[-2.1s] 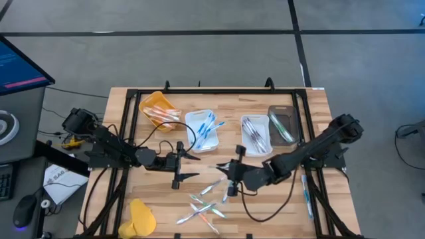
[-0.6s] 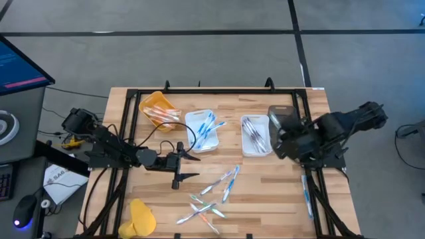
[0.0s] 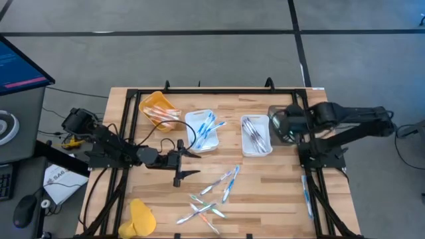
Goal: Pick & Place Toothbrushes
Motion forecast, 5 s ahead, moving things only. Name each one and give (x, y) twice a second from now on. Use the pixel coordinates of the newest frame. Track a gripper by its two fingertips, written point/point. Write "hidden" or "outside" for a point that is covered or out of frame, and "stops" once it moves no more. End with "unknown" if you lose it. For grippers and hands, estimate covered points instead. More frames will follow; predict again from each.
robot's right gripper: (287, 124)/(288, 124) (287, 120)/(288, 119) (281, 123)/(281, 122) (286, 127)/(287, 127) (281, 127)/(283, 126) (280, 128)/(284, 125) (278, 128)/(285, 122) (277, 135)/(282, 129) (282, 167)/(287, 161) (301, 187)/(307, 182) (302, 190)/(308, 187)

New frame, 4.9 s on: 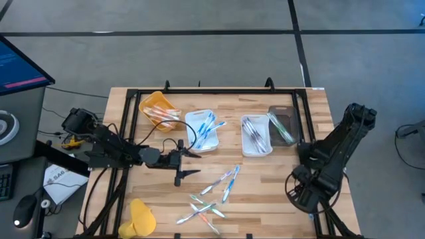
blue toothbrush: (307, 197) (307, 197) (307, 197) (307, 197) (305, 198) (305, 198) (305, 198) (305, 198) (304, 198) (296, 200) (275, 198)
robot's right gripper: (302, 192)/(308, 188) (303, 186)/(309, 183) (302, 185)/(309, 182) (301, 184)/(307, 181) (297, 186)/(302, 183) (295, 185)/(300, 183) (295, 185)/(300, 182) (295, 186)/(298, 184) (296, 186)/(296, 186) (286, 186)/(286, 186) (267, 187)/(267, 187)

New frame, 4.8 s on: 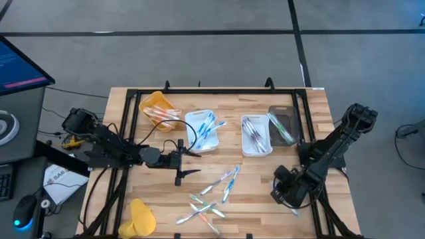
blue toothbrush: (285, 201) (260, 193) (236, 171) (218, 174) (206, 176) (203, 175) (202, 172) (200, 156) (198, 137) (198, 123) (201, 124)
robot's left gripper: (202, 157)/(201, 170) (202, 164)/(199, 177) (201, 170)/(197, 182) (207, 161)/(203, 174) (213, 166)/(209, 179) (212, 170)/(209, 177) (210, 176)/(210, 177) (210, 175)/(210, 175) (204, 149)/(204, 150) (199, 125)/(200, 125) (203, 129)/(203, 130)
robot's right gripper: (276, 188)/(276, 188) (249, 186)/(249, 186) (229, 171)/(229, 171) (211, 171)/(211, 171) (198, 175)/(198, 175) (198, 175)/(198, 175) (200, 179)/(199, 170) (217, 187)/(215, 173) (234, 185)/(236, 172) (235, 185)/(237, 171) (235, 180)/(238, 168)

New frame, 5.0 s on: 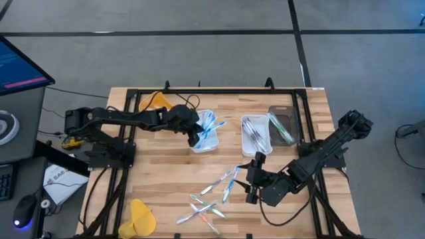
robot's left gripper: (203, 129)/(203, 130) (202, 130)/(203, 131) (202, 130)/(203, 133) (203, 126)/(205, 131) (202, 168)/(201, 175) (209, 175)/(208, 182) (216, 183)/(215, 190) (219, 185)/(218, 192) (219, 179)/(219, 186) (217, 177)/(217, 183) (215, 175)/(216, 179)
robot's right gripper: (235, 180)/(238, 168) (235, 180)/(238, 168) (234, 180)/(237, 168) (234, 180)/(237, 168) (237, 186)/(239, 173) (235, 182)/(238, 170) (236, 183)/(238, 171) (238, 189)/(240, 175) stops

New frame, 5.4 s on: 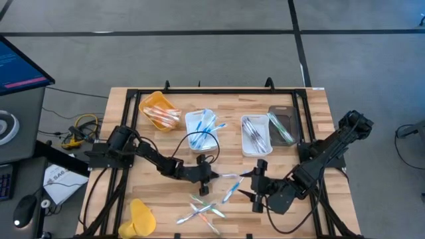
purple toothbrush: (218, 176) (216, 173) (212, 171) (208, 172) (204, 174) (204, 175) (206, 175) (206, 176) (206, 178) (207, 179) (220, 175)
robot's left gripper: (216, 175)/(216, 176) (215, 171)/(215, 171) (210, 170)/(210, 170) (206, 171)/(206, 172) (202, 175)/(202, 175) (202, 176)/(202, 176) (204, 175)/(204, 175) (204, 176)/(204, 176) (204, 176)/(204, 176) (204, 177)/(204, 177) (204, 178)/(203, 181)
robot's right gripper: (238, 190)/(240, 177) (238, 191)/(239, 178) (235, 193)/(237, 180) (224, 187)/(226, 174) (218, 187)/(220, 174) (211, 181)/(213, 168) (207, 184)/(208, 171) (207, 183)/(208, 171) (208, 178)/(208, 177) (209, 179)/(209, 179) (216, 174)/(216, 173)

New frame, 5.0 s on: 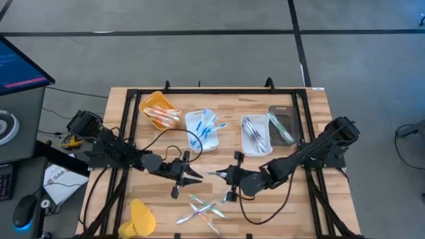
purple toothbrush: (220, 175) (252, 165) (255, 144) (254, 129) (254, 130) (254, 132) stops
robot's left gripper: (204, 178)/(203, 181) (201, 175)/(199, 183) (199, 171)/(198, 178) (197, 169)/(196, 176) stops
robot's right gripper: (216, 174)/(216, 173) (238, 162)/(239, 161) (257, 146)/(257, 145) (257, 125)/(257, 124) (257, 125)/(258, 125) (261, 131)/(262, 130) (259, 133)/(260, 132) (257, 135)/(258, 134) (255, 136)/(258, 134) (253, 138)/(261, 132) (247, 137)/(253, 131)

